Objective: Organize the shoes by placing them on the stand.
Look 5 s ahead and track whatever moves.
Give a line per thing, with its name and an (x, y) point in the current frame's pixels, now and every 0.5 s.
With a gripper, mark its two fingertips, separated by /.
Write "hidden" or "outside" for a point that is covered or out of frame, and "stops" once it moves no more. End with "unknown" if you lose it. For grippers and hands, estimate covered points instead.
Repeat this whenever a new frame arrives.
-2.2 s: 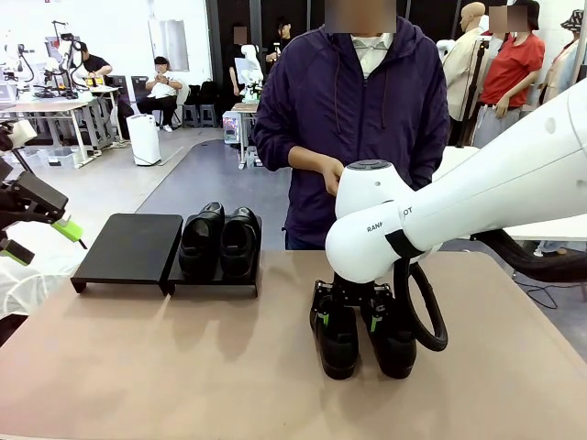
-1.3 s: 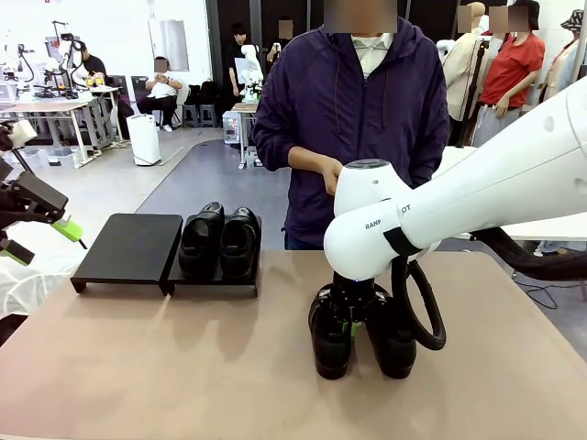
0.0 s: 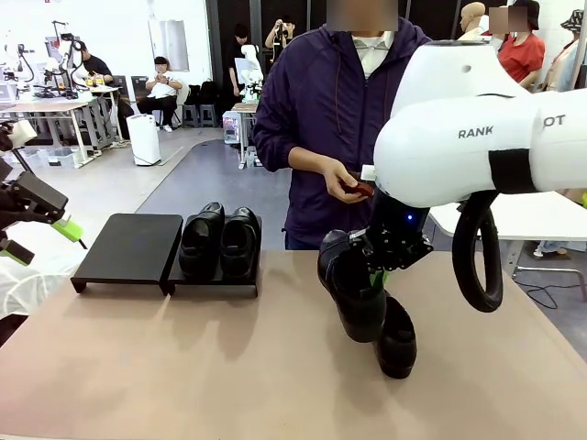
black leather shoe: (352, 287) (322, 307) (249, 353) (187, 372) (171, 379) stops
robot's right gripper: (378, 282)/(376, 282) (351, 301)/(349, 301) (264, 385)/(261, 385) (195, 368)/(193, 368) (183, 387)/(181, 386) (184, 383)/(173, 380) (196, 374)/(160, 365) (282, 330)/(223, 318) (428, 293)/(381, 275) (449, 276)/(406, 255) (449, 281)/(405, 261)

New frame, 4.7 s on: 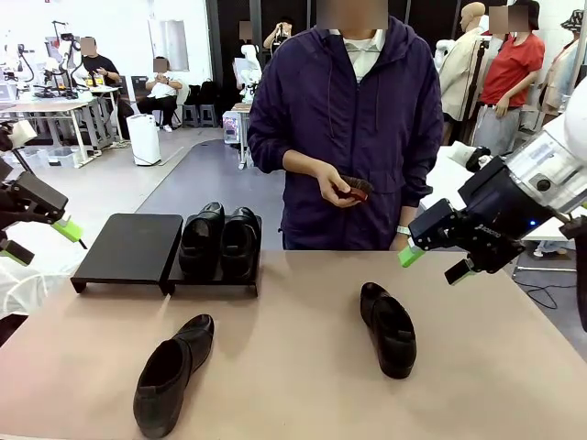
black leather shoe: (172, 376) (172, 376) (172, 376) (172, 376) (172, 376) (172, 376) (172, 376) (173, 377) (174, 378) (176, 371) (134, 315)
robot's left gripper: (76, 237)/(33, 258) (76, 237)/(33, 258) (107, 277)/(58, 294) (213, 343)/(158, 361) (216, 344)/(162, 362) (223, 347)/(175, 357) (221, 369)/(173, 376) (217, 376)/(178, 381) (205, 379)/(190, 381) (198, 376)/(196, 376) (159, 317)/(157, 318)

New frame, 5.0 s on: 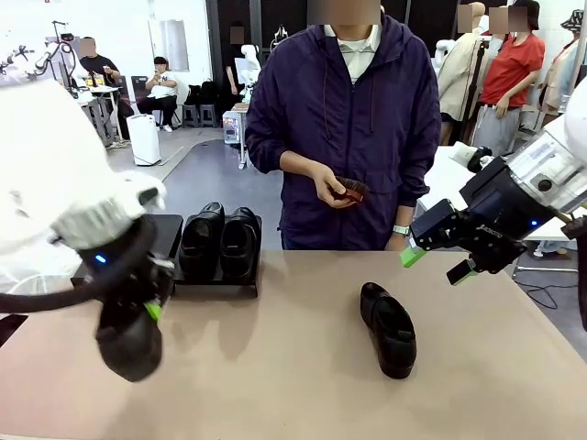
black leather shoe: (134, 315) (108, 296) (88, 274) (67, 251) (64, 234) (86, 227) (101, 223) (102, 226) (103, 235) (105, 242) (105, 242)
robot's left gripper: (159, 317)/(157, 318) (130, 292)/(128, 292) (106, 279)/(104, 279) (64, 235)/(62, 235) (67, 234)/(65, 234) (102, 227)/(101, 227) (116, 228)/(114, 228) (113, 235)/(111, 234) (113, 240)/(108, 239) (123, 235)/(100, 231) (119, 212)/(80, 212)

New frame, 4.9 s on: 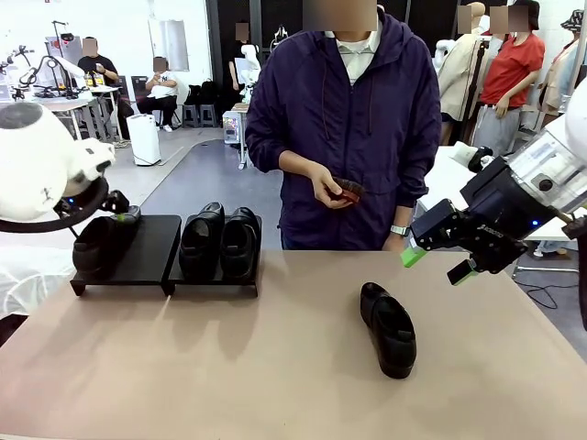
robot's left gripper: (122, 218)/(85, 217) (80, 202)/(44, 205) (7, 233)/(2, 239) (36, 253)/(17, 262) (43, 249)/(26, 254) stops
robot's right gripper: (450, 281)/(406, 261) (450, 281)/(406, 261) (451, 281)/(406, 261) (451, 281)/(406, 261) (451, 281)/(406, 261) (451, 281)/(406, 261) (427, 290)/(379, 288) (389, 287)/(346, 296) (393, 292)/(350, 300) (394, 314)/(352, 317) (392, 326)/(352, 325)

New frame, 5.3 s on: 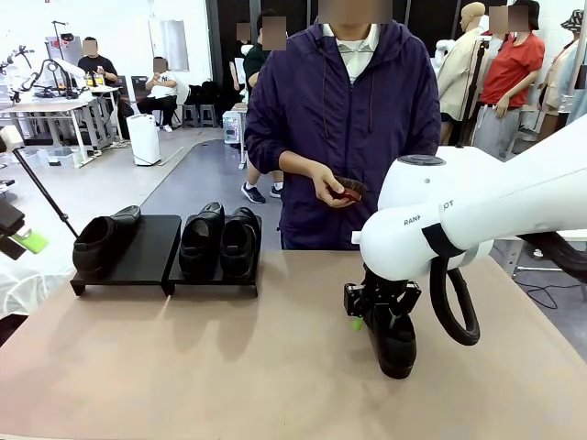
black leather shoe: (390, 330) (389, 330) (394, 322) (409, 301) (430, 300) (431, 305) hidden (302, 350) (283, 352) (274, 361) (274, 358)
robot's right gripper: (387, 327)/(357, 327) (378, 330)/(370, 330) (376, 329)/(375, 329) (400, 295)/(399, 295) (424, 292)/(423, 292) (420, 298)/(419, 298) (381, 343)/(379, 343) (307, 353)/(305, 353) (273, 352)/(272, 352) (258, 363)/(255, 363) (268, 350)/(242, 357)

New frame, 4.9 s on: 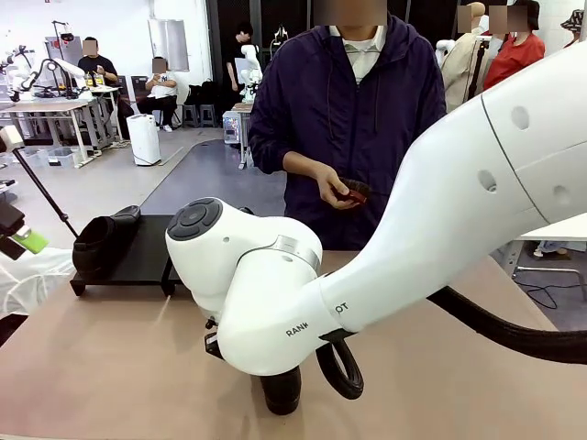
robot's left gripper: (41, 249)/(23, 254) (41, 249)/(23, 254) (40, 249)/(23, 254) (40, 249)/(22, 254) (40, 249)/(23, 254) (40, 249)/(23, 254) (44, 251)/(26, 257) (199, 334)/(154, 339) (254, 358)/(203, 357) (263, 352)/(207, 358) (270, 347)/(217, 362)
robot's right gripper: (265, 355)/(244, 360) (294, 312)/(246, 321) (431, 290)/(383, 284) (547, 289)/(508, 270) (550, 292)/(509, 272) stops

